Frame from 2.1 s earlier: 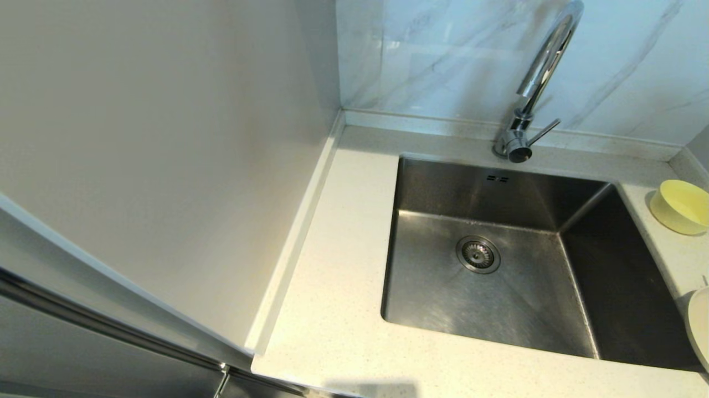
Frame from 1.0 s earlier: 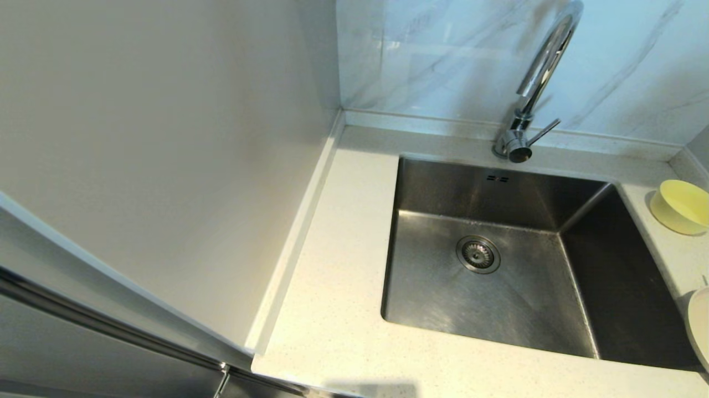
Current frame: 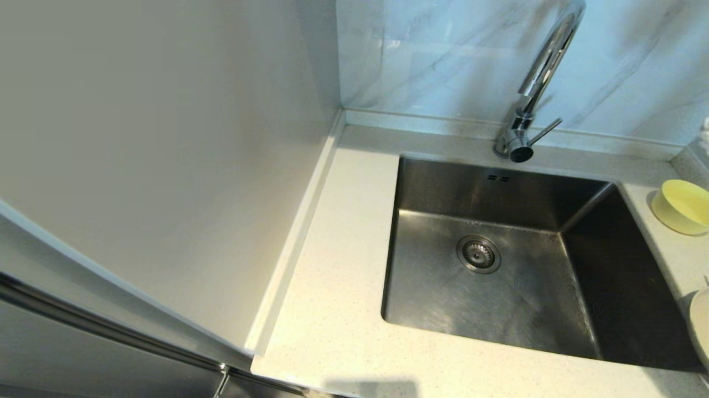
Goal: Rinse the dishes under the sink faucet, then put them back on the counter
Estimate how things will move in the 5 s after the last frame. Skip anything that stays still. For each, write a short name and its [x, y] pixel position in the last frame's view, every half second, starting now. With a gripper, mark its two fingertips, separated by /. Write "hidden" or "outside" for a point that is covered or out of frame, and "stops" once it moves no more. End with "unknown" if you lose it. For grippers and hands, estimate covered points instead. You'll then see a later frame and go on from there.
yellow bowl: [682, 207] [682, 207] [682, 207] [682, 207] [682, 207] [682, 207] [682, 207] [682, 207] [682, 207] [687, 209] [692, 219]
robot's right gripper: [706, 132]/[707, 132] [624, 113]/[626, 114] [586, 105]/[587, 105] [568, 111]/[569, 112] [561, 125]/[562, 125] [595, 139]/[596, 139] [676, 157]/[690, 156] [663, 182]/outside [648, 196]/[707, 195] [659, 205]/[703, 205] [673, 213]/[675, 213]

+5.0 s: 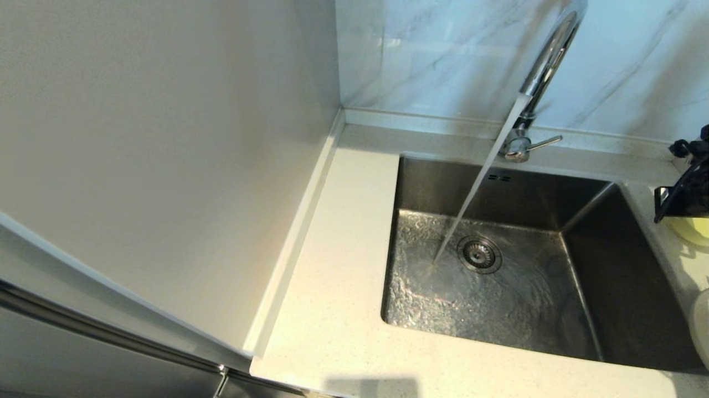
yellow bowl: [692, 219] [678, 213] [587, 205] [510, 173] [497, 178] [484, 184] [471, 189] [486, 200] [540, 192] [616, 154] [646, 138]
robot's right gripper: [673, 213]/[675, 213] [652, 206]/[654, 206] [566, 202]/[567, 202] [493, 172]/[494, 172] [480, 179]/[481, 179] [463, 183]/[464, 183] [448, 192]/[449, 191] [452, 201]/[453, 201] [528, 190]/[529, 190] [634, 115]/[633, 117] [687, 84]/[685, 86]

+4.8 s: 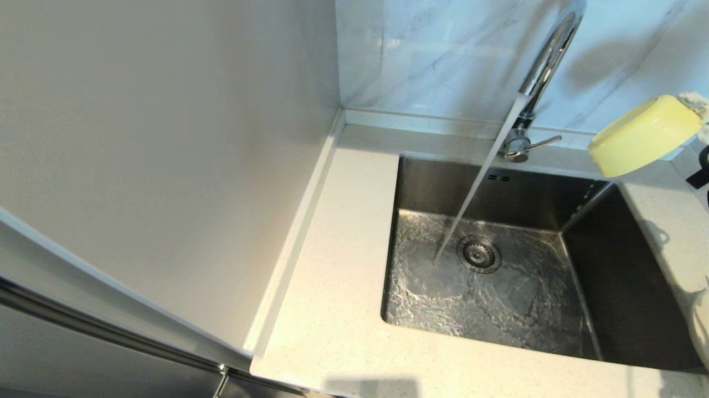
yellow bowl: [645, 136] [650, 136] [689, 66] [673, 108] [689, 94] hidden hidden hidden [694, 178] [694, 189] [694, 197]
robot's right gripper: [671, 101]/[669, 103] [668, 114]/[666, 116] outside outside outside outside outside [667, 169]/[668, 168] [673, 193]/[674, 193] [673, 203]/[674, 202] [675, 211]/[676, 210]

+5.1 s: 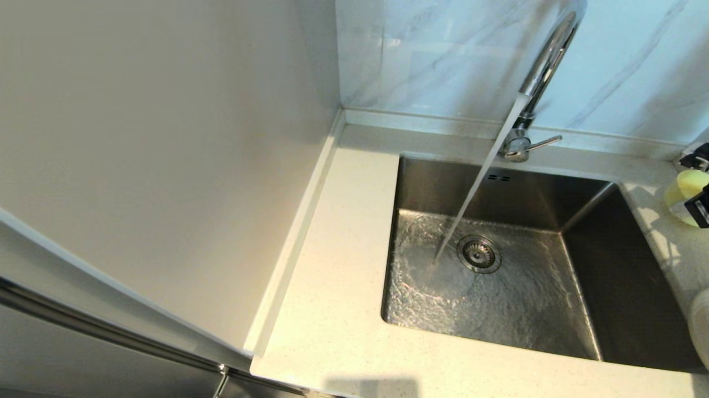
robot's right gripper: [675, 211]/[676, 211] [672, 212]/[698, 196] outside outside outside outside outside outside outside outside outside

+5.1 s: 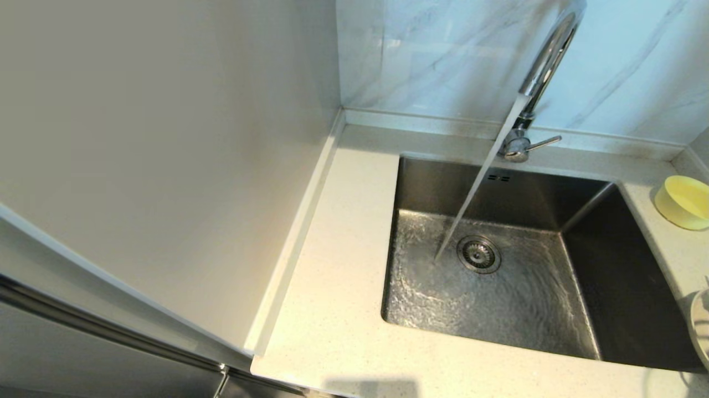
pair of wooden chopsticks: hidden hidden hidden hidden hidden [702, 265] [645, 253] [582, 233] [553, 229] [544, 229] [539, 230]
robot's right gripper: outside outside outside outside outside outside [635, 271]/[641, 267] [569, 239]/[575, 235] [547, 241]/[553, 237] [537, 241]/[543, 238] [527, 241]/[533, 238]

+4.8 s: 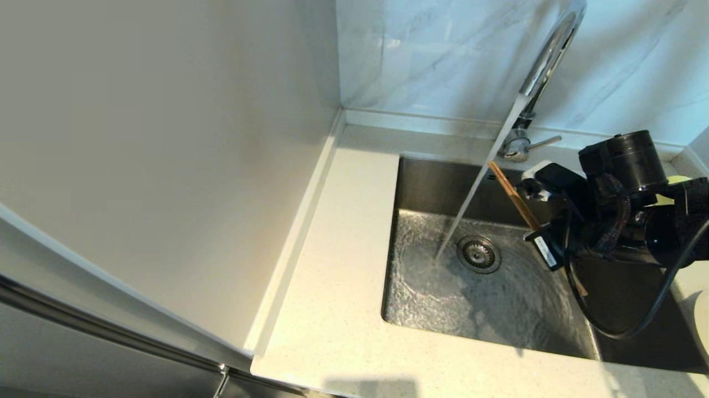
pair of wooden chopsticks: [538, 229] [539, 232] [539, 236] [552, 230] [532, 226] [508, 223] [549, 233] [615, 236] [678, 229] hidden hidden
robot's right gripper: [532, 240]/[538, 237] [525, 242]/[531, 239] [532, 249]/[538, 245] [553, 240]/[560, 237] [529, 237]/[535, 234] [506, 232]/[512, 229] [524, 240]/[531, 237] [637, 229]/[646, 228] outside [707, 267]/outside outside

